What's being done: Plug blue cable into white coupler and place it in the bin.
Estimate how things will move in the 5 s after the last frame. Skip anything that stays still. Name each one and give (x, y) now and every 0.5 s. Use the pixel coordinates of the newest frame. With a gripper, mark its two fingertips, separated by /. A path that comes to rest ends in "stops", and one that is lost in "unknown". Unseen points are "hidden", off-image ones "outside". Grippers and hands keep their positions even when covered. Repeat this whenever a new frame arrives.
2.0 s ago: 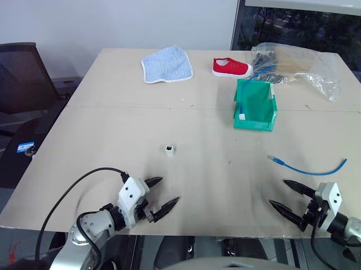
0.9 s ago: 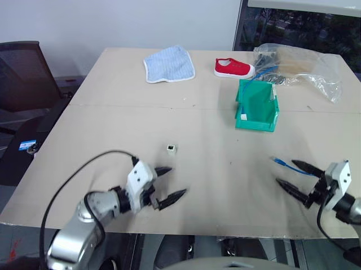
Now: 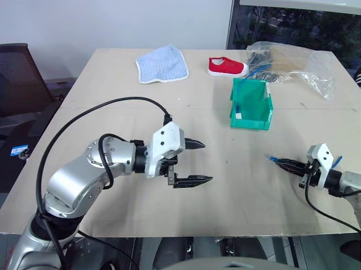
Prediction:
blue network cable: (308, 171) (308, 171) (304, 171) (287, 168) (269, 166) (259, 165) (259, 165) (266, 157) (275, 147) (281, 147) (283, 141)
left gripper: (205, 146)/(213, 178) (201, 150)/(208, 182) (202, 151)/(208, 183) (207, 151)/(212, 180) (211, 150)/(216, 177) (218, 152)/(222, 177) (223, 152)/(225, 172) (232, 157)/(233, 165) (243, 157)/(244, 160) (246, 156)/(247, 161) (221, 144)/(229, 161)
right gripper: (274, 161)/(276, 159) (266, 160)/(269, 152) (272, 165)/(278, 155) (266, 171)/(273, 155) (260, 176)/(269, 156) (261, 185)/(274, 161) (263, 187)/(278, 163) (256, 174)/(266, 155) (248, 156)/(251, 145) (250, 147)/(251, 144) (253, 139)/(255, 137)

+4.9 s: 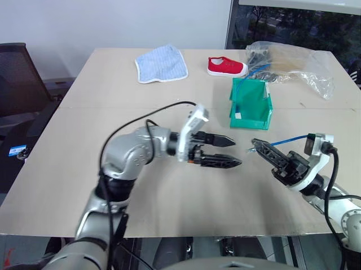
blue network cable: (281, 142) (289, 134) (283, 132) (282, 129) (274, 123) (265, 117) (260, 125) (258, 128) (251, 128) (246, 131) (257, 111)
white coupler: hidden (170, 150) (170, 150) hidden hidden (221, 157) (223, 161) (224, 162) (222, 164) (220, 165) (230, 143)
left gripper: (236, 143)/(242, 163) (160, 145)/(179, 157) (156, 145)/(176, 152) (162, 146)/(178, 149) (194, 151)/(203, 156) (229, 158)/(229, 166) (231, 163)/(231, 171) (232, 165)/(232, 173) (231, 165)/(230, 173) (230, 163)/(229, 175) (224, 129)/(231, 150)
right gripper: (252, 141)/(253, 139) (260, 132)/(262, 130) (254, 130)/(256, 128) (252, 128)/(254, 125) (238, 136)/(240, 132) (223, 145)/(225, 139) (222, 155)/(223, 149) (219, 158)/(220, 154) (215, 159)/(217, 155) (213, 160)/(215, 156) (228, 134)/(229, 130)

